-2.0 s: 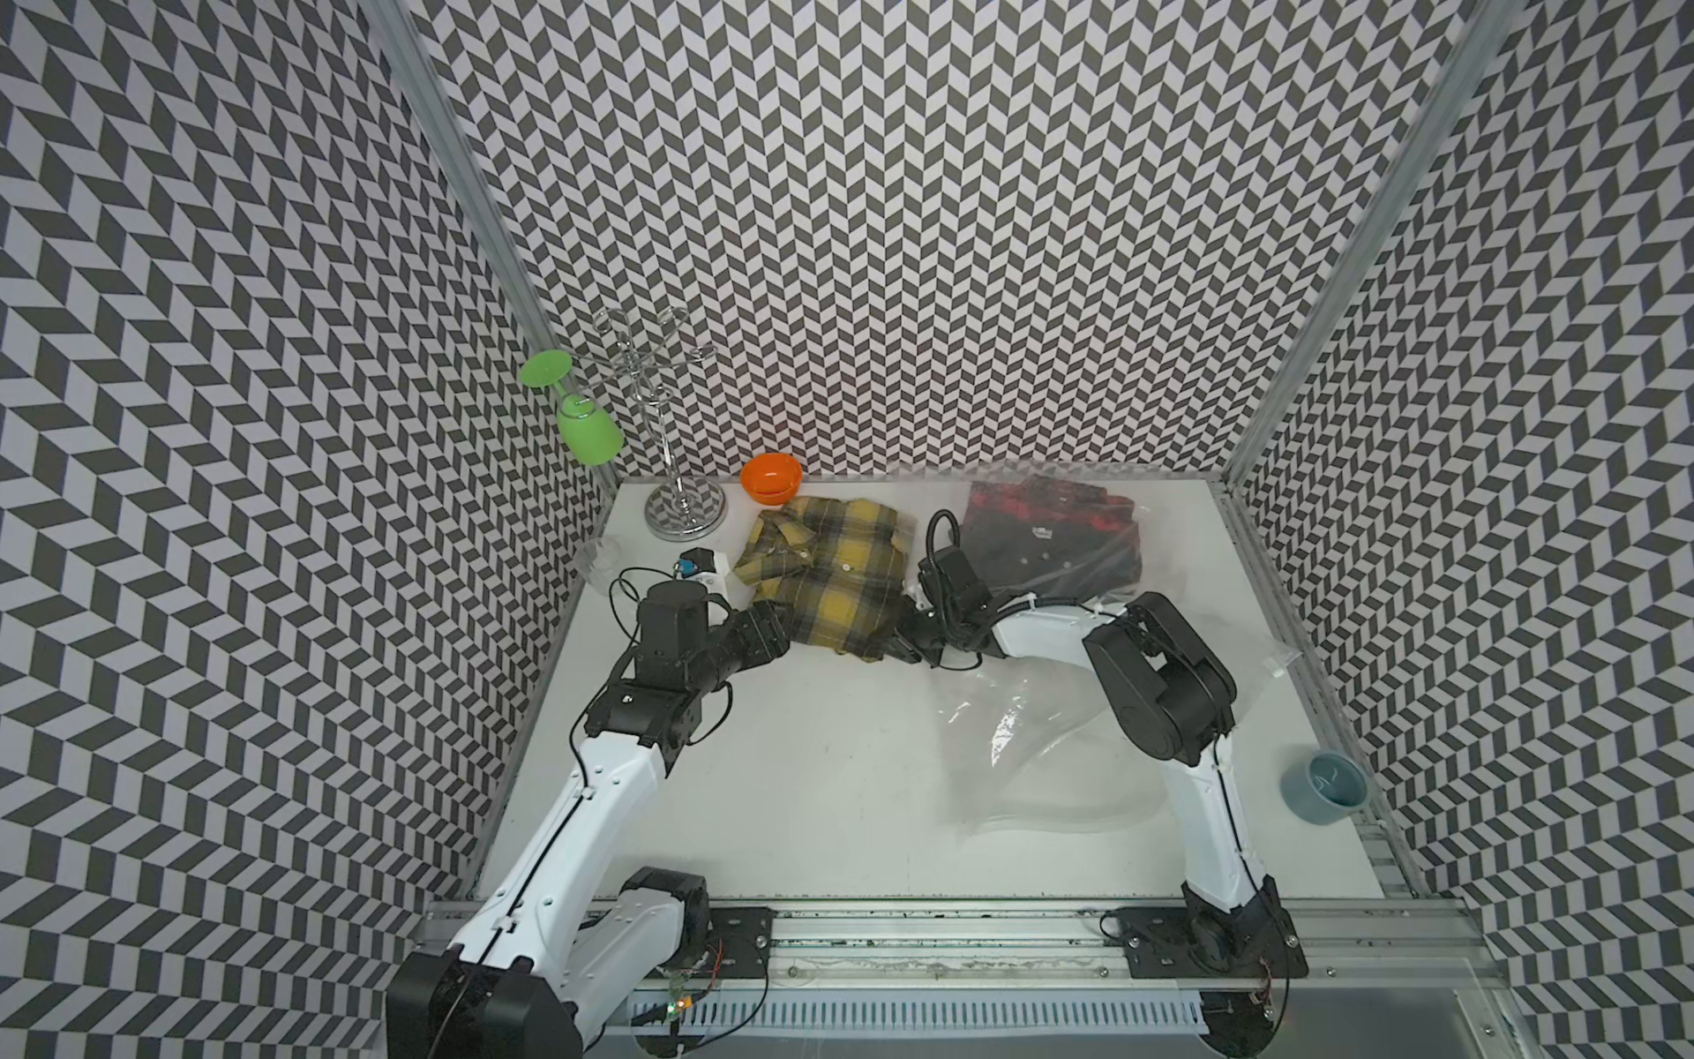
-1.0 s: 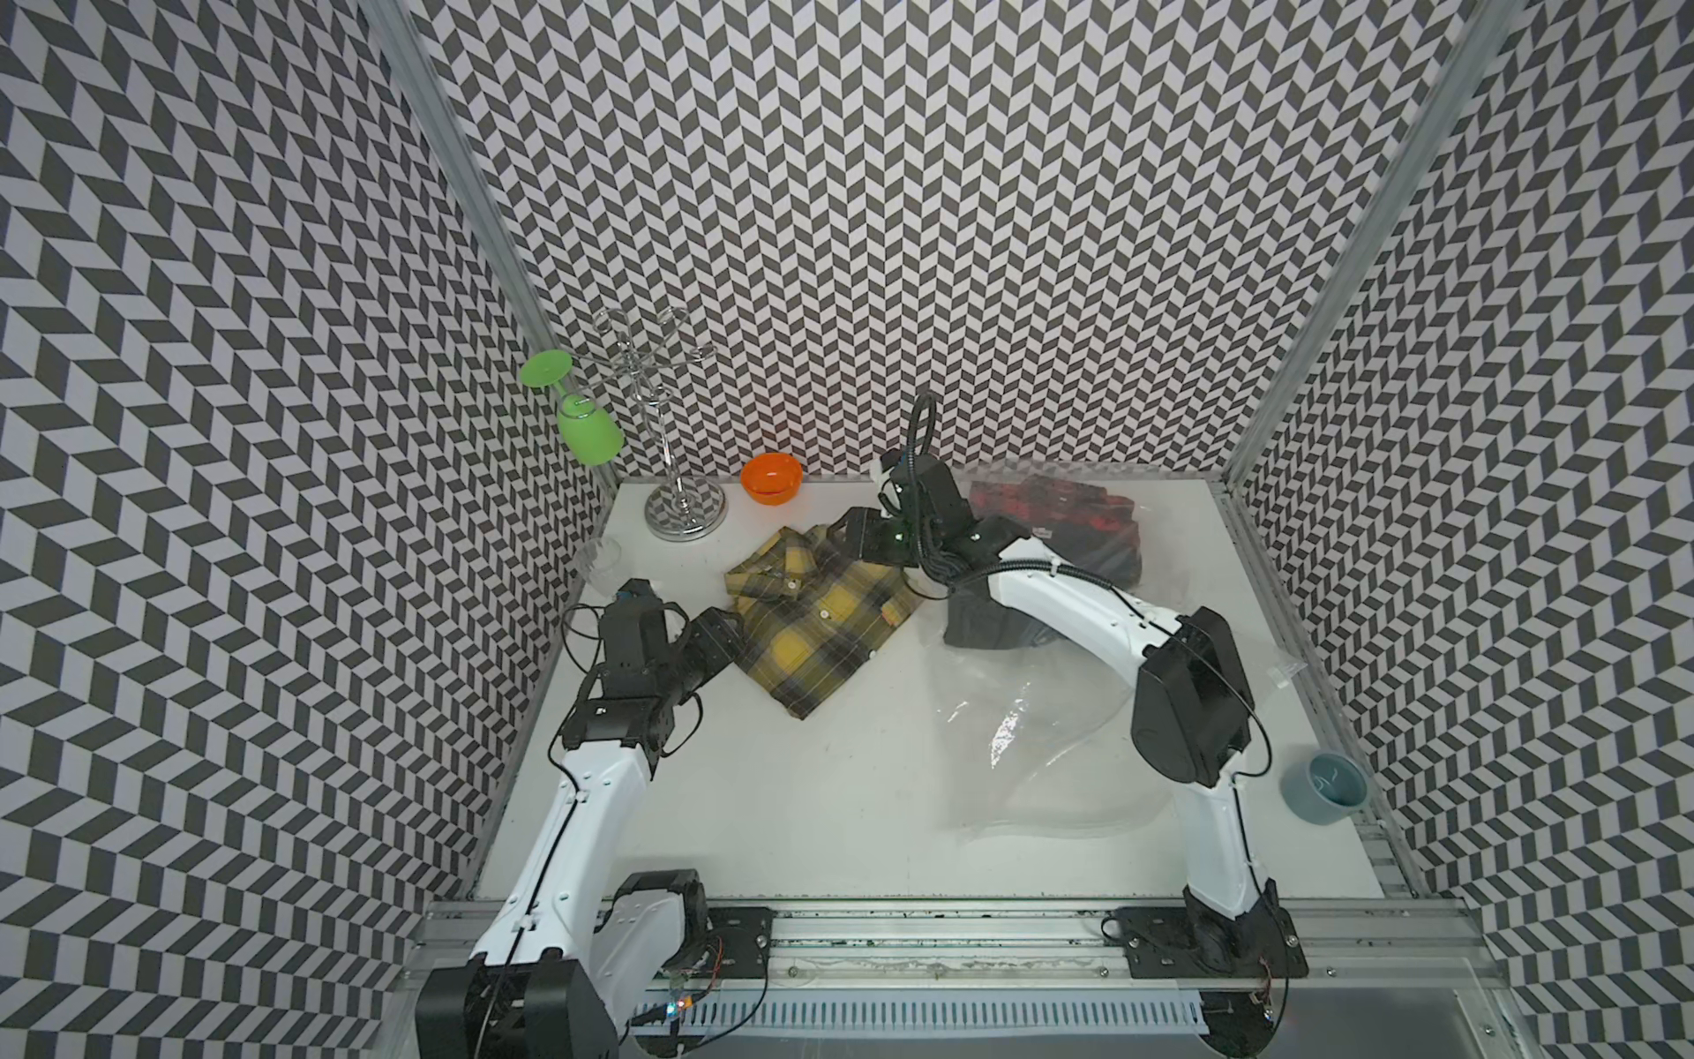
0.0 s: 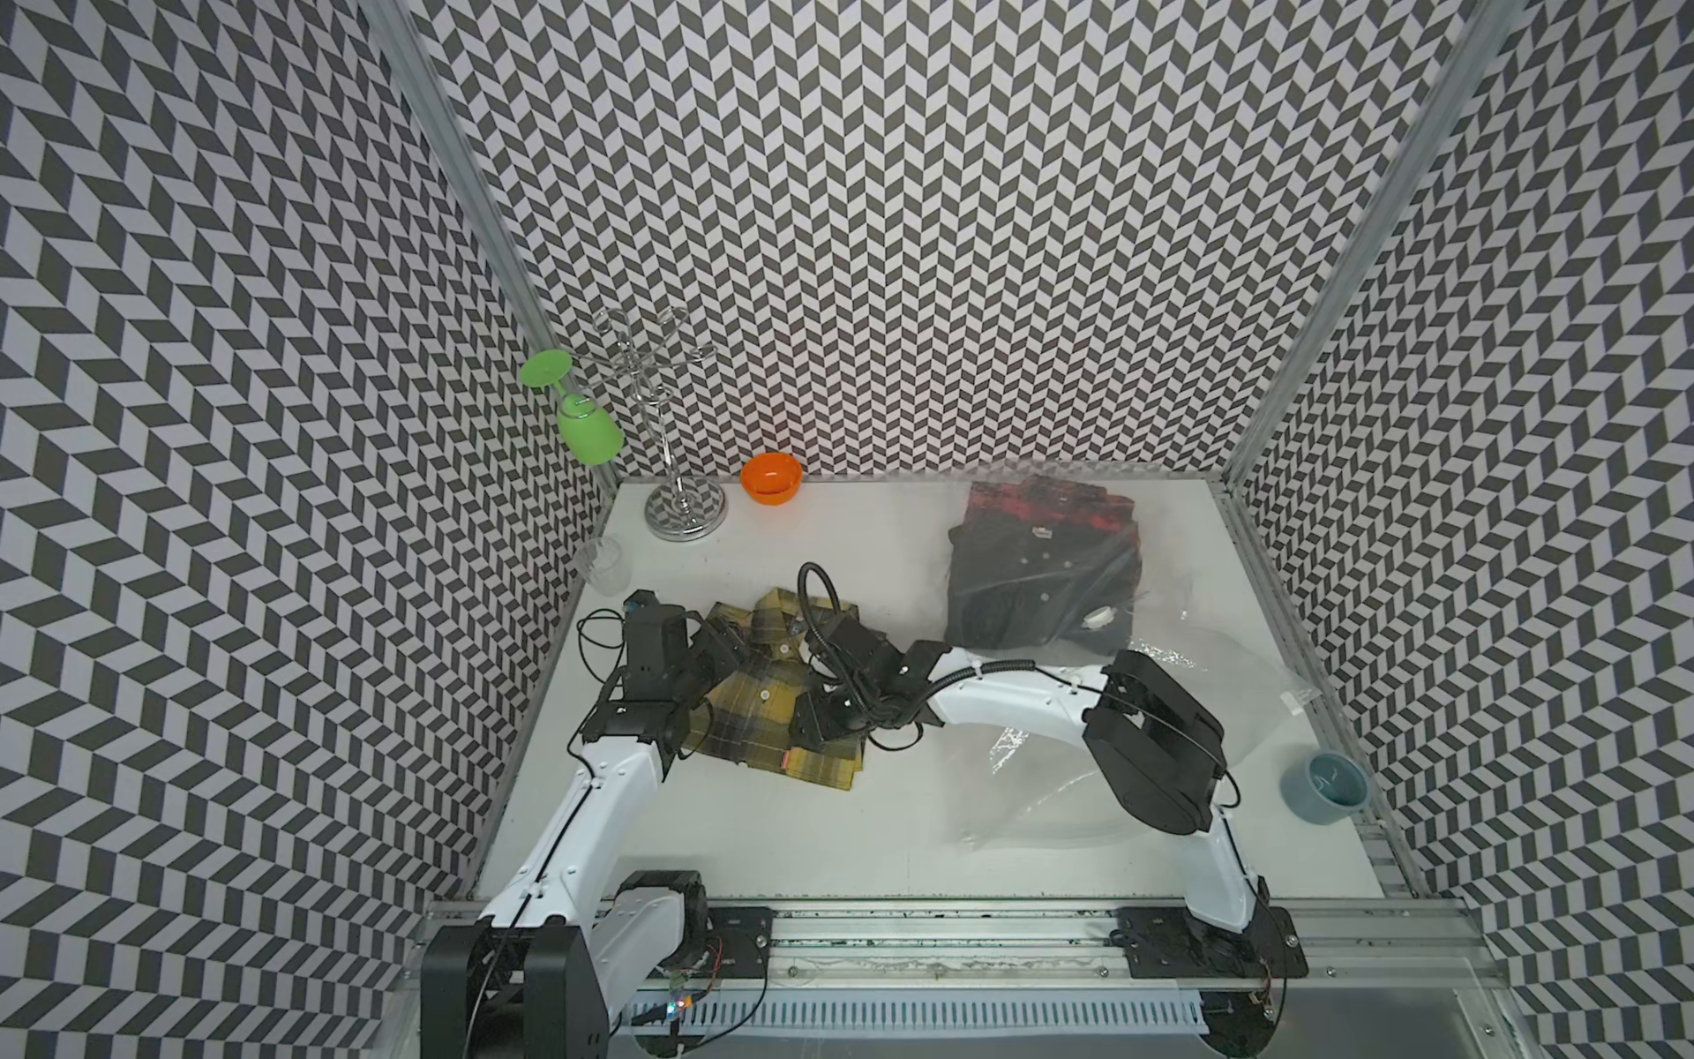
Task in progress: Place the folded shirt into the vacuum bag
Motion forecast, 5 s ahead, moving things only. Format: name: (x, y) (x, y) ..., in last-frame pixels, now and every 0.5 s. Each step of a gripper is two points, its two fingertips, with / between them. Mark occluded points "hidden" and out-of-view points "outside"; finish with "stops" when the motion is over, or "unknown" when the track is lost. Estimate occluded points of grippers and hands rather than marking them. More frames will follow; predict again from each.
yellow plaid shirt: (781, 688) (800, 688) (787, 688) (803, 674) (859, 645) (850, 625) (836, 639) (836, 649) (818, 641) (823, 638) (912, 612)
robot's left gripper: (705, 657)/(739, 629) (782, 664)/(815, 646) (783, 712)/(813, 691) (796, 703)/(825, 682) (797, 690)/(829, 674) (831, 699)/(860, 685) (801, 686)/(830, 669) (706, 656)/(737, 633) (710, 657)/(741, 635) (711, 643)/(742, 621) (724, 610)/(758, 596)
robot's right gripper: (793, 725)/(825, 718) (865, 703)/(906, 717) (827, 702)/(858, 722) (841, 695)/(846, 697) (918, 639)/(923, 637) (868, 611)/(879, 608) (844, 643)/(856, 641) (810, 663)/(864, 642) (811, 681)/(847, 659) (823, 652)/(830, 648) (868, 569)/(876, 566)

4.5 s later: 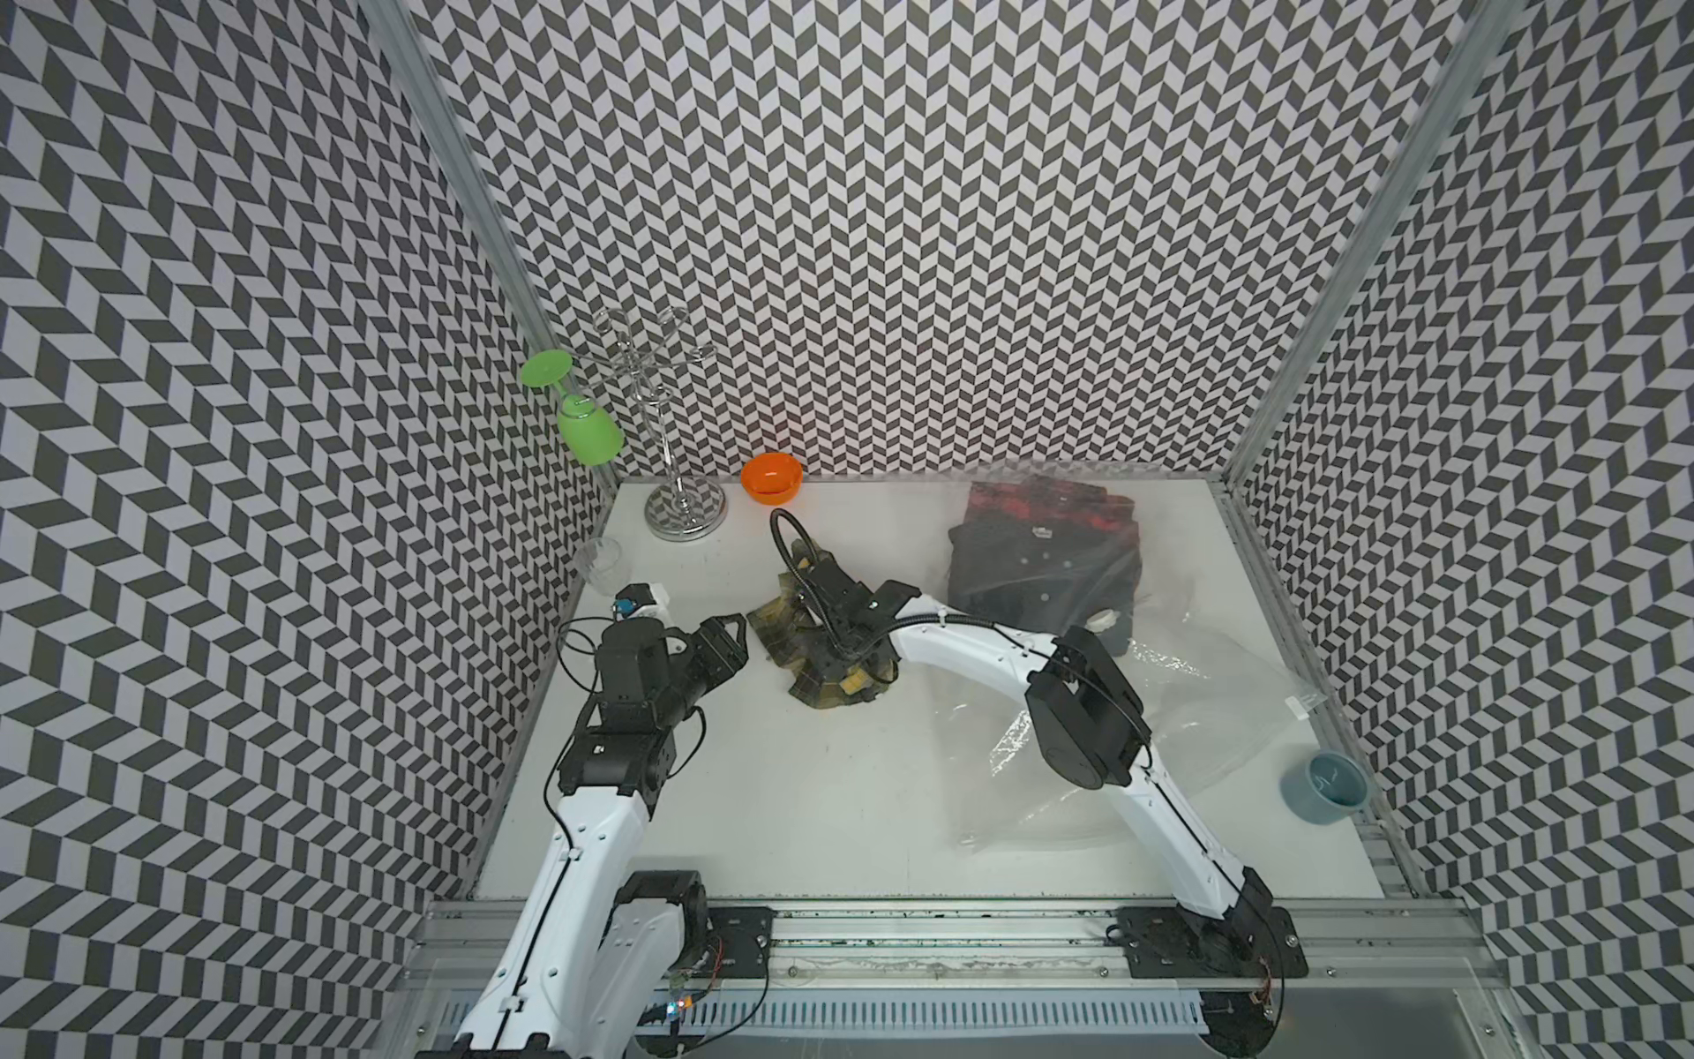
yellow plaid shirt: (823, 638) (918, 610) (1013, 582) (1080, 570) (1070, 602) (1060, 634) (1065, 617) (1072, 592) (1075, 577) (1068, 586) (1060, 596)
clear plastic vacuum bag: (1091, 662) (1091, 662) (1091, 662) (1090, 661) (1089, 658) (1088, 654) (1088, 644) (1088, 633) (1086, 625) (1078, 624) (1071, 623)
robot's left gripper: (711, 641)/(742, 620) (733, 609)/(768, 596) (989, 710)/(1030, 751) (1062, 761)/(1095, 820) (1014, 708)/(1027, 722) (1018, 662)/(1019, 663) (998, 655)/(998, 656) (1015, 624)/(1015, 624) (1029, 568)/(1029, 568) (1031, 567)/(1031, 567) (996, 580)/(997, 580)
robot's right gripper: (824, 650)/(830, 647) (877, 562)/(885, 560) (1056, 547)/(1065, 548) (1088, 572)/(1096, 574) (1099, 580)/(1107, 582) (1052, 657)/(1061, 656) (1010, 688)/(1018, 687) (1029, 660)/(1038, 659) (1076, 588)/(1085, 587) (1059, 597)/(1069, 596) (1056, 608)/(1065, 608)

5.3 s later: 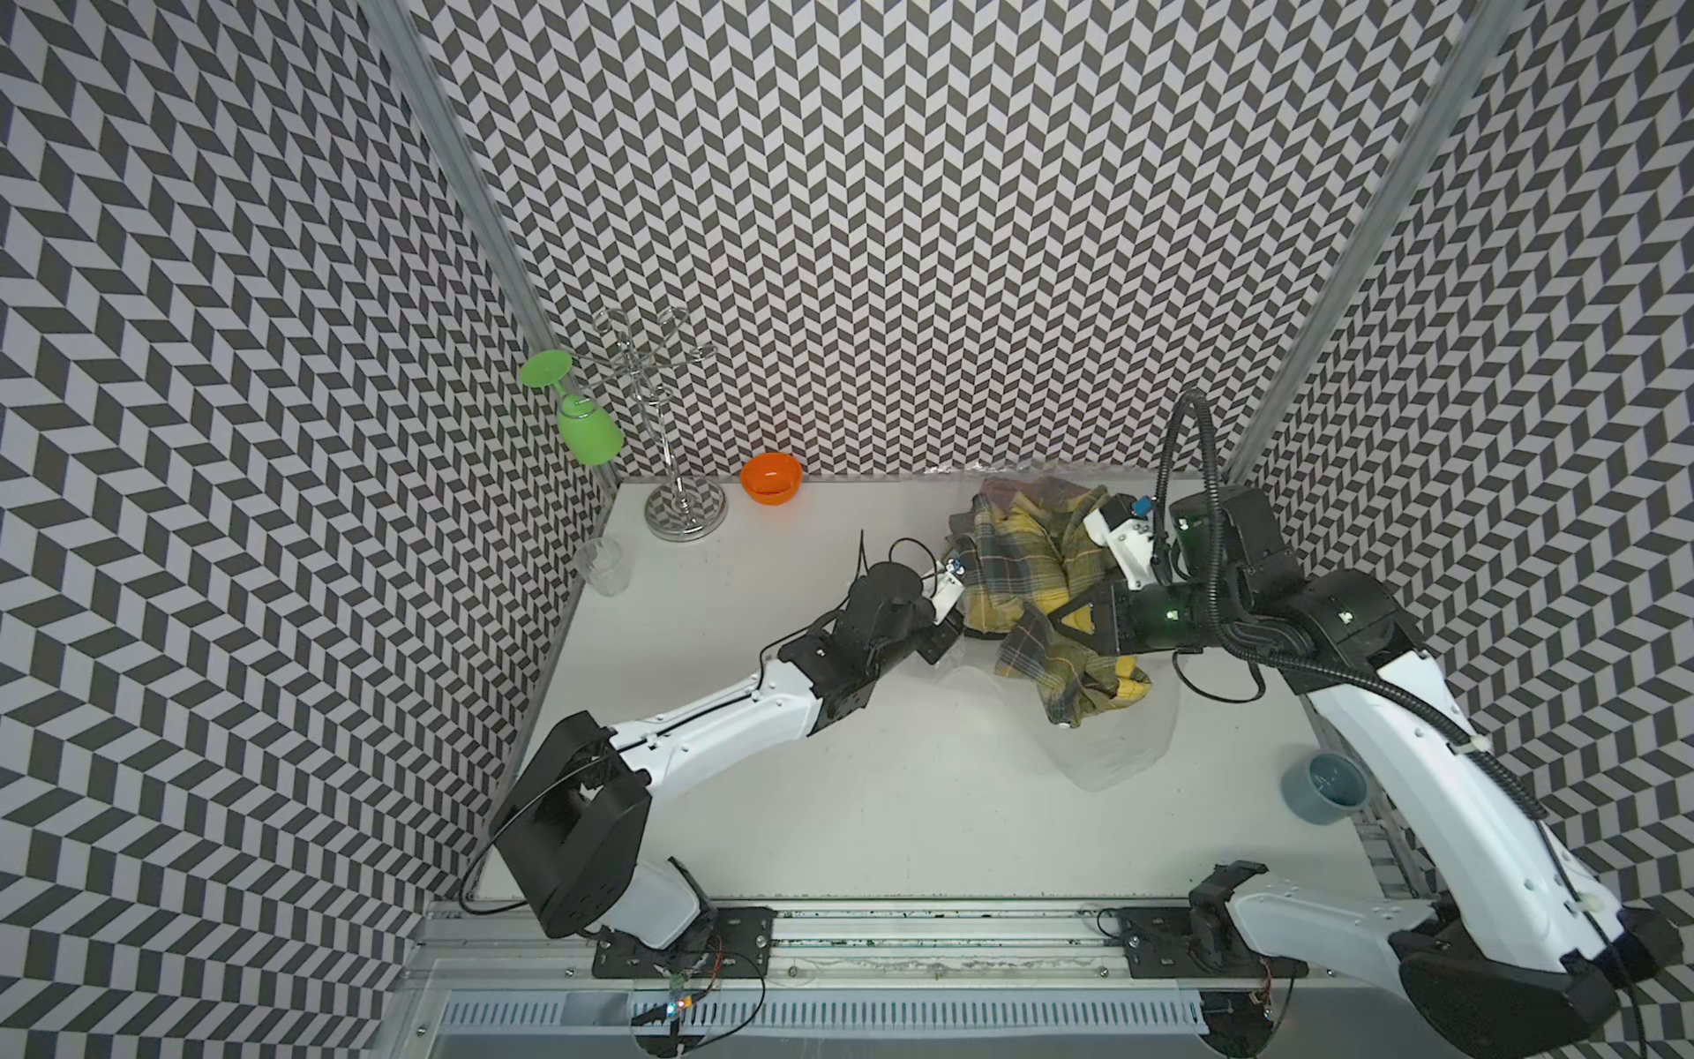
yellow plaid shirt: (1056, 601) (1044, 607) (1036, 604) (1028, 621) (1020, 651) (1014, 688) (998, 701) (1066, 660) (1055, 738) (1048, 743) (1048, 723)
clear plastic vacuum bag: (1067, 622) (1065, 627) (1064, 630) (1056, 606) (1048, 581) (1046, 577) (1045, 579) (1043, 591) (1043, 597) (1045, 609) (1047, 622)
robot's left gripper: (955, 585)/(956, 585) (958, 578)/(958, 578) (961, 588)/(961, 588) (958, 585)/(958, 585) (962, 510)/(963, 510) (953, 528)/(953, 528) (950, 526)/(951, 527) (944, 548)/(944, 548) (984, 568)/(985, 568) (1013, 647)/(1014, 647) (1015, 650)/(1015, 650)
robot's right gripper: (1053, 620)/(1060, 620) (1030, 623)/(1035, 623) (1027, 617)/(1032, 619) (1063, 568)/(1067, 572) (1021, 681)/(1028, 680) (1010, 721)/(1017, 720) (1013, 695)/(1020, 695) (1085, 664)/(1093, 666) (1042, 760)/(1051, 762) (1079, 721)/(1087, 724) (1029, 699)/(1045, 703)

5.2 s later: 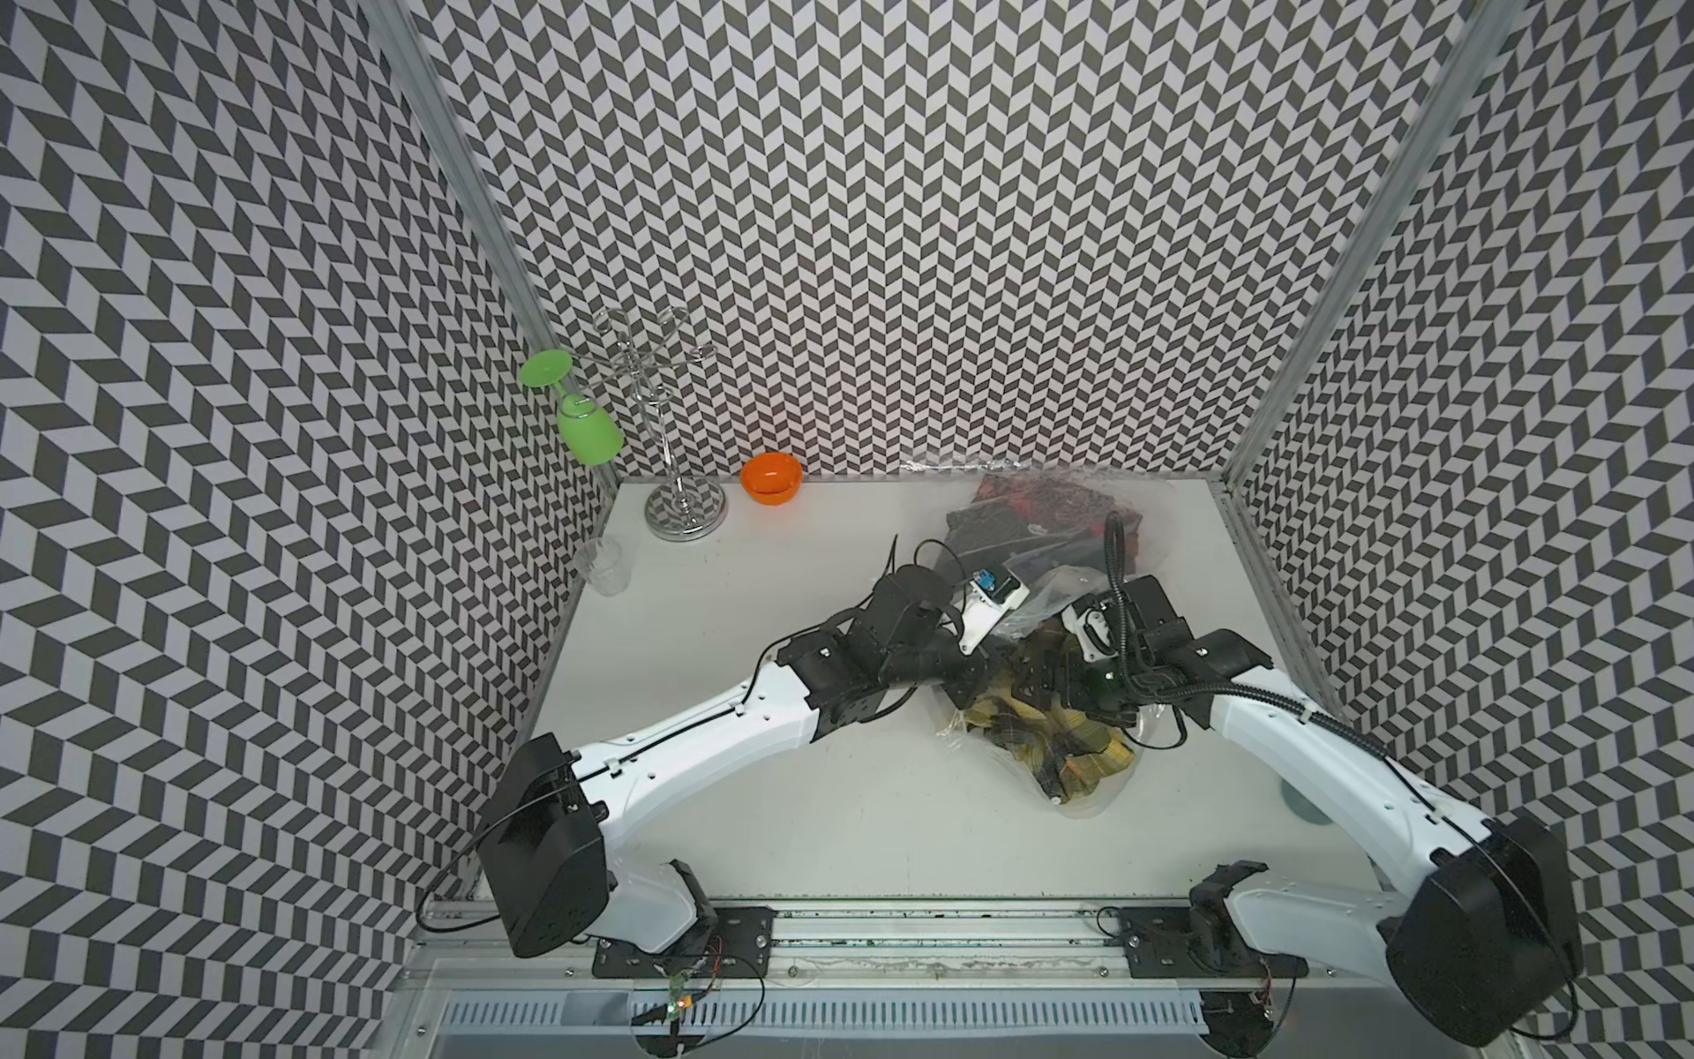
yellow plaid shirt: (1048, 715) (1064, 707) (1066, 738) (1074, 744) (1084, 728) (1088, 717) (1079, 723) (1053, 692) (1038, 660) stops
red plaid folded shirt: (1053, 522) (1050, 522) (1047, 523) (1035, 519) (1022, 511) stops
robot's left gripper: (1015, 650)/(1015, 650) (1022, 656)/(1022, 657) (1036, 713)/(1036, 714) (1030, 724)/(1031, 724) (1041, 696)/(1041, 696) (1064, 657)/(1065, 658) (1073, 678)/(1074, 679) (1065, 729)/(1065, 729) (1051, 730)/(1052, 730) (1046, 699)/(1047, 699) (1041, 726)/(1041, 726)
robot's right gripper: (1015, 690)/(1072, 704) (1080, 683)/(1145, 697) (1047, 755)/(1079, 778) (1079, 705)/(1104, 734) (1096, 688)/(1133, 718) (1082, 712)/(1117, 738) (1043, 759)/(1074, 802) (1032, 717)/(1044, 742) (1030, 682)/(1052, 719) (1071, 674)/(1090, 694) (1097, 698)/(1111, 713)

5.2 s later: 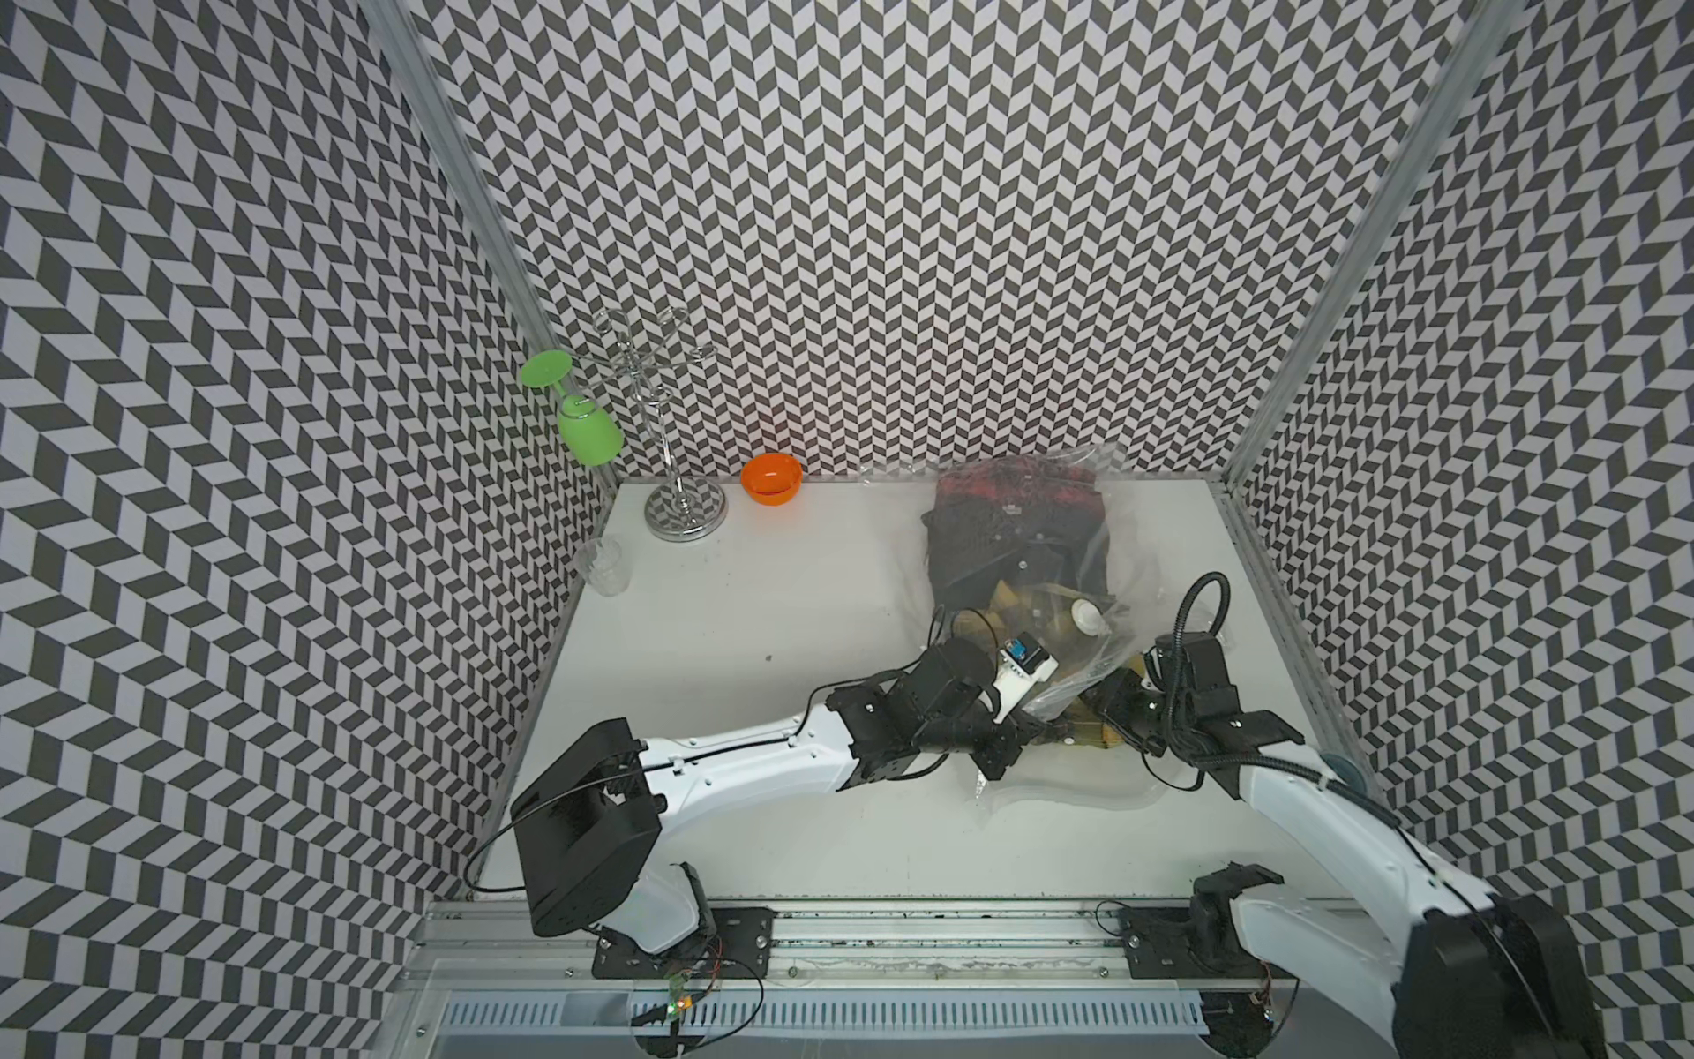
yellow plaid shirt: (1048, 665) (1074, 681) (1066, 672) (1057, 668) (1049, 670) (1043, 672) (1043, 672) (1038, 670) (1024, 666) (991, 667) (952, 669)
clear plastic vacuum bag: (1059, 635) (1059, 633) (1056, 642) (1072, 653) (1075, 654) (1075, 654) (1075, 654) (1070, 651) (1058, 645) (1028, 645) (994, 648)
dark grey folded shirt: (1016, 559) (1014, 554) (1014, 556) (1016, 556) (1016, 556) (1016, 556) (1016, 556) (1015, 554) (1012, 549) (997, 552) (980, 557)
robot's left gripper: (1042, 728)/(1043, 730) (1048, 648)/(1051, 650) (1040, 736)/(1047, 746) (991, 727)/(1014, 757) (1011, 702)/(1037, 719) (961, 724)/(989, 739) (922, 814)/(950, 816) (959, 813)/(975, 811) (954, 761)/(954, 761) (863, 626)/(863, 626) (840, 651)/(840, 650)
robot's right gripper: (1079, 690)/(1104, 711) (1059, 662)/(1090, 677) (1051, 574)/(1087, 590) (1096, 607)/(1131, 631) (1083, 669)/(1112, 696) (1090, 644)/(1120, 668) (1044, 653)/(1076, 671) (1040, 652)/(1072, 670) (1043, 638)/(1075, 656) (1083, 579)/(1121, 598) (1077, 764)/(1120, 794)

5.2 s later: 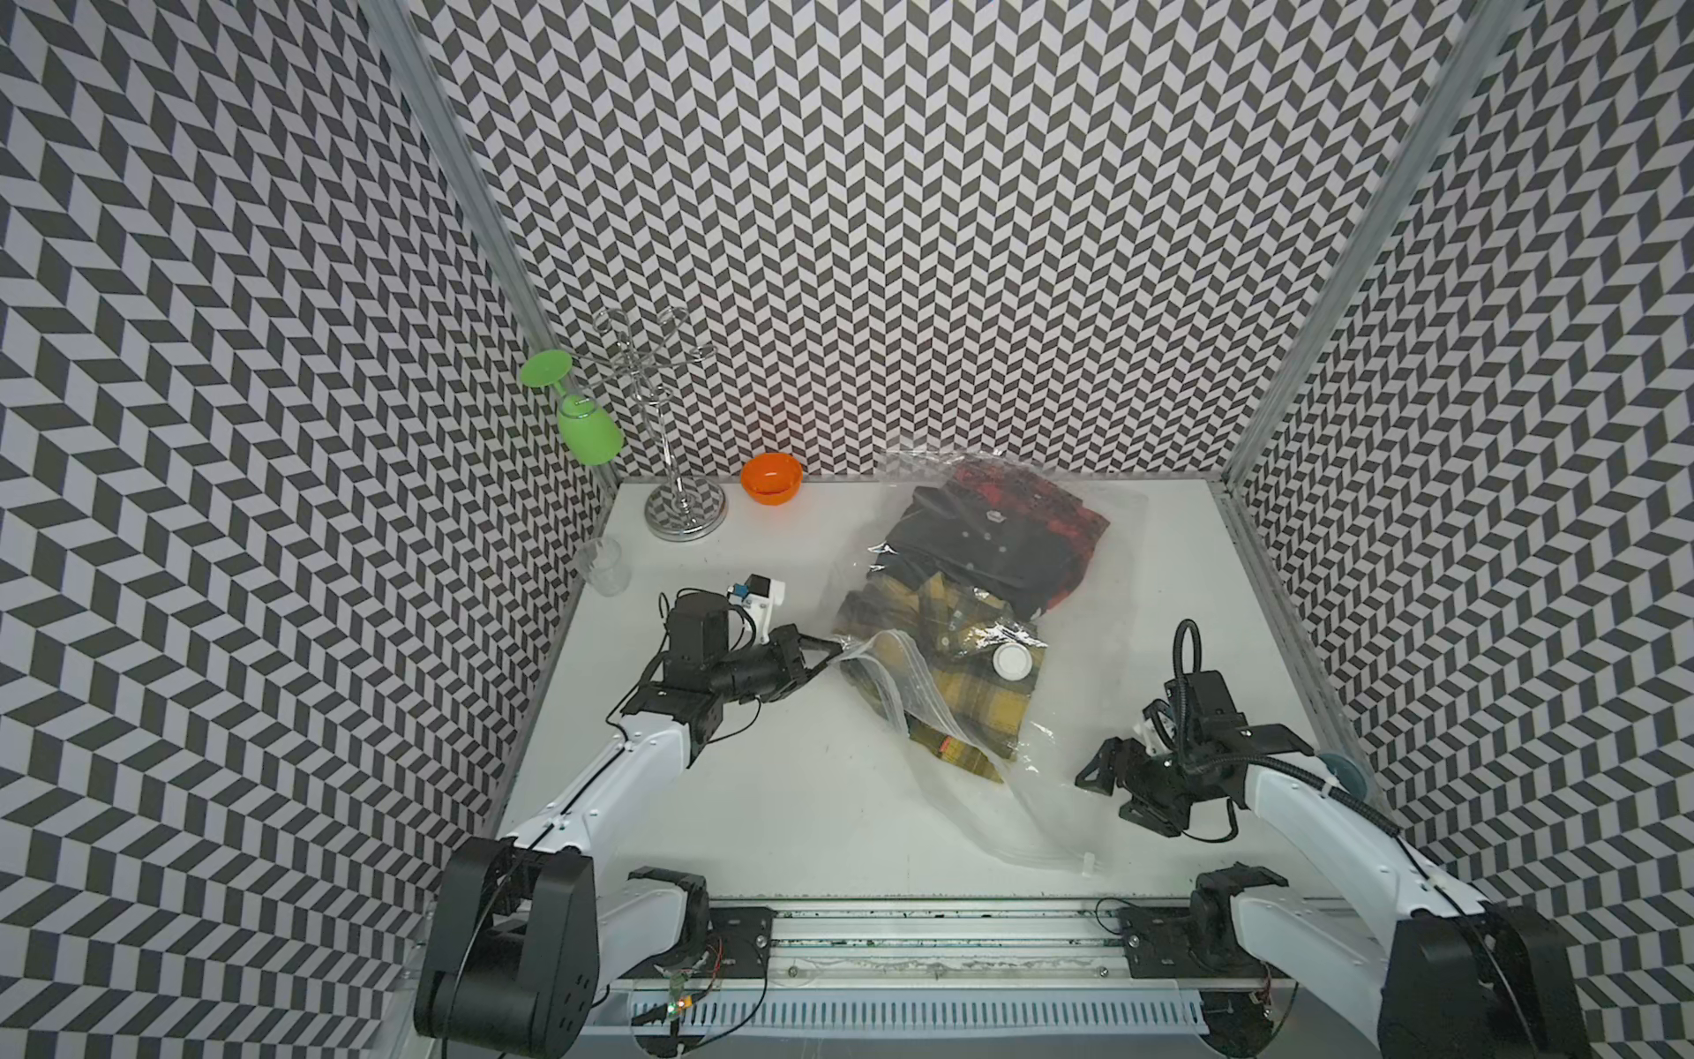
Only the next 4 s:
yellow plaid shirt: (940, 670) (940, 587) (937, 504) (925, 581) (916, 638) (892, 678) (898, 673) (941, 645) (937, 649)
clear plastic vacuum bag: (982, 649) (974, 558) (962, 470) (955, 563) (953, 624) (913, 680) (918, 677) (951, 655) (948, 657)
dark grey folded shirt: (974, 559) (969, 530) (962, 502) (955, 535) (939, 552) (924, 559) (925, 555) (934, 535) (932, 535)
red plaid folded shirt: (1019, 522) hidden hidden (966, 503) (968, 516) (966, 522) (964, 518) (950, 495) (950, 495)
robot's left gripper: (839, 650)/(840, 649) (829, 618)/(829, 618) (781, 413)/(781, 412) (794, 553)/(794, 552) (792, 606)/(792, 606) (725, 570)/(745, 560) (824, 638)/(850, 634) (869, 662)/(897, 662) (966, 667)/(1000, 692)
robot's right gripper: (1077, 783)/(1118, 813) (1076, 727)/(1077, 729) (1155, 440)/(1156, 441) (1121, 561)/(1121, 562) (1120, 564)/(1127, 591) (978, 598)/(998, 615) (922, 681)/(946, 696) (962, 628)/(985, 639) (1080, 671)/(1122, 705)

